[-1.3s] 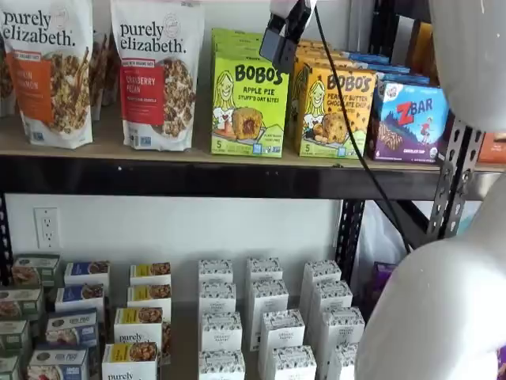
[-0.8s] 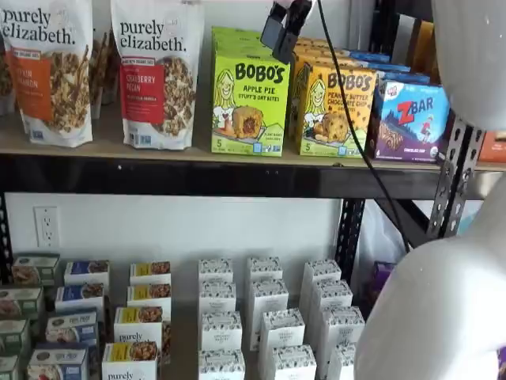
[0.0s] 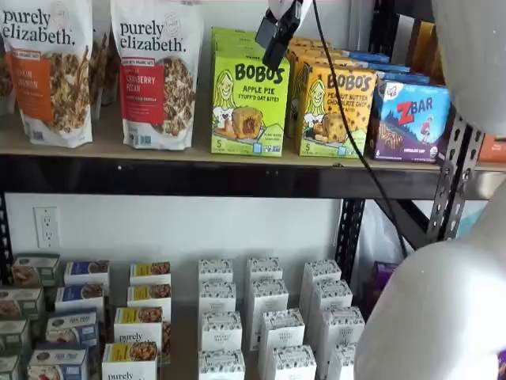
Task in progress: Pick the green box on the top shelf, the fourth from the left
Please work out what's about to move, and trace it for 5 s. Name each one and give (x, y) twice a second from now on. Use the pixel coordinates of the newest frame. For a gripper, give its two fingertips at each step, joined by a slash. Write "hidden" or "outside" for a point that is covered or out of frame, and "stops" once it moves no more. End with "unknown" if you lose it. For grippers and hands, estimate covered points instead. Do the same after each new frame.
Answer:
robot gripper: (270, 67)/(262, 44) (272, 75)/(264, 52) (275, 84)/(267, 57) (275, 91)/(267, 62) (272, 95)/(266, 66) (270, 100)/(264, 70) (267, 100)/(263, 72) (266, 99)/(263, 79) (266, 97)/(263, 82) (267, 93)/(265, 80) (271, 87)/(268, 75)

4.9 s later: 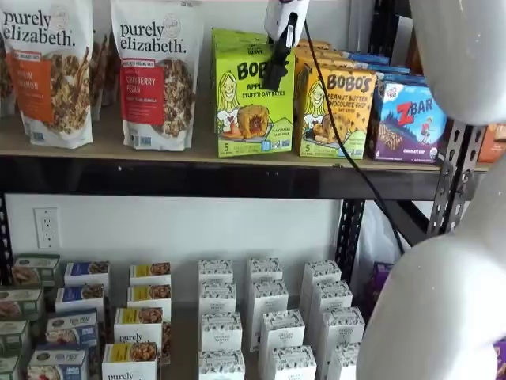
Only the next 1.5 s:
green Bobo's apple pie box: (255, 100) (259, 93) (272, 98) (285, 102)
robot gripper: (270, 89)/(267, 76) (274, 82)/(271, 70) (288, 85)/(283, 72) (301, 89)/(296, 75)

